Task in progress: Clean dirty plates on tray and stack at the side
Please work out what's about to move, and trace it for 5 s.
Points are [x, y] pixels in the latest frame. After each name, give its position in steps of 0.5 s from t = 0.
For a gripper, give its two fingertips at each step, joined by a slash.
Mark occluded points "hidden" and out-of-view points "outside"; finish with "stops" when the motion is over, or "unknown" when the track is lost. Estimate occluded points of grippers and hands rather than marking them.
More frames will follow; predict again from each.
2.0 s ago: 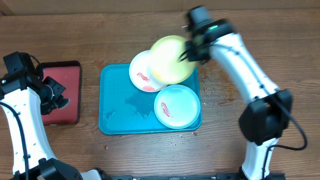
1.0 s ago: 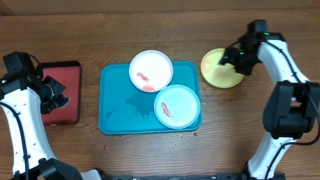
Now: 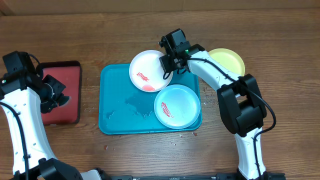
white plate: [151, 71] [141, 82] [135, 89] [131, 93] [127, 98] [126, 95] stops
dark green sponge: [63, 100] [64, 99] [72, 98] [86, 96] [100, 93] [115, 96] [124, 94] [121, 93] [113, 95] [125, 91] [106, 89]
robot's left gripper: [60, 97]/[60, 97] [59, 96]/[60, 96] [69, 90]/[69, 90] [85, 85]/[86, 85] [96, 85]/[96, 85] [120, 97]/[120, 96] [127, 89]/[127, 89] [111, 99]/[111, 99] [115, 91]/[115, 91] [131, 85]/[131, 85] [99, 96]/[100, 96]
robot's right gripper: [163, 66]/[173, 61] [163, 65]/[165, 64] [149, 88]/[151, 87] [143, 86]/[147, 84] [146, 87]/[146, 87] [149, 92]/[149, 92] stops

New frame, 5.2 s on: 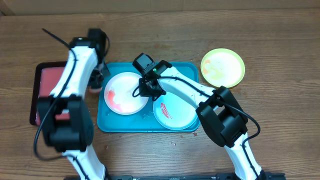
white plate: [126, 93] [133, 79] [141, 56] [162, 52] [207, 53] [230, 59] [222, 67] stops
light blue plate: [176, 107] [176, 107] [176, 107] [176, 107] [176, 107] [176, 107] [176, 107] [176, 107] [176, 107] [173, 106] [166, 101]
dark green sponge: [95, 88] [71, 82] [51, 93] [53, 91] [56, 90] [58, 88] [59, 87] [59, 87] [59, 86] [65, 85] [80, 81]
robot's left gripper: [94, 81]/[94, 81] [59, 79]/[59, 79] [48, 90]/[48, 90] [49, 89]/[49, 88] [49, 88]/[49, 88] [56, 84]/[56, 84] [56, 84]/[56, 83] [56, 84]/[56, 83] [55, 82]/[56, 82] [55, 82]/[55, 82] [65, 80]/[65, 80]
robot's right gripper: [151, 94]/[151, 94] [158, 73]/[158, 73] [154, 54]/[154, 54] [161, 48]/[161, 48] [239, 52]/[239, 52] [243, 72]/[249, 75] [233, 68]/[243, 71] [187, 89]/[199, 84] [189, 96]/[196, 93] [188, 97]/[194, 94] [189, 99]/[189, 99]

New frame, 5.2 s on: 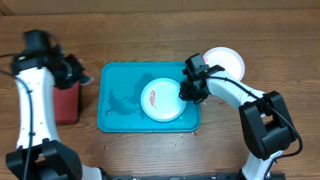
light blue plate: [163, 100] [159, 98] [154, 97] [153, 96] [154, 92] [154, 92] [155, 94] [155, 95] [146, 85] [148, 76] [149, 71]
dark green sponge: [86, 80] [115, 90] [145, 100] [144, 100] [139, 91] [127, 85] [113, 80] [99, 74] [64, 83] [57, 98] [56, 104]
robot's left gripper: [86, 74]/[86, 73] [140, 82]/[140, 82] [154, 99]/[154, 99] [146, 97]/[146, 97] [135, 89]/[135, 89] [166, 85]/[166, 85] [139, 87]/[139, 87] [101, 73]/[102, 73] [53, 79]/[53, 78] [52, 97]/[52, 97] [53, 105]/[59, 95]
robot's right gripper: [185, 98]/[185, 98] [177, 100]/[178, 100] [176, 99]/[176, 99] [175, 98]/[175, 98] [173, 99]/[173, 99] [178, 97]/[178, 97] [177, 99]/[177, 99] [179, 99]/[179, 99] [170, 78]/[170, 78] [172, 75]/[172, 75] [169, 72]/[169, 72]

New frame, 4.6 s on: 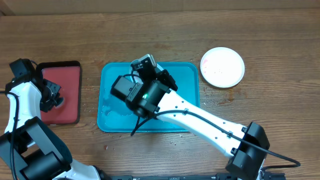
light blue plate: [149, 74] [149, 71] [149, 68] [182, 57] [209, 50] [222, 67] stops
dark green sponge: [58, 102] [55, 104] [53, 107] stops
robot's left gripper: [53, 100]/[54, 98] [54, 105]/[61, 94] [48, 98]/[60, 76] stops
robot's right gripper: [171, 75]/[171, 75] [170, 70]/[170, 70] [170, 64]/[170, 64] [194, 56]/[194, 56] [246, 56]/[246, 56] [239, 71]/[248, 77] [237, 82]/[263, 96] [206, 111]/[235, 119] [204, 107]/[232, 116] [219, 90]/[240, 99] [234, 98]/[253, 103]

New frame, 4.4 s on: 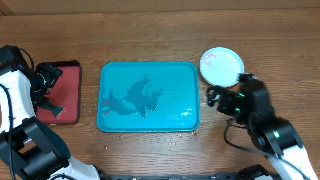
robot's left gripper: [49, 98]/[61, 76] [49, 98]/[61, 76] [49, 98]/[61, 76] [49, 98]/[61, 76] [48, 98]/[61, 76] [48, 98]/[60, 76] [35, 81]/[54, 58] [91, 78]/[122, 80] [78, 98]/[107, 96] [78, 102]/[107, 100] [81, 107]/[108, 104]
robot's right gripper: [210, 92]/[233, 101] [233, 96]/[252, 102] [236, 98]/[255, 101] [234, 100]/[258, 102] stops

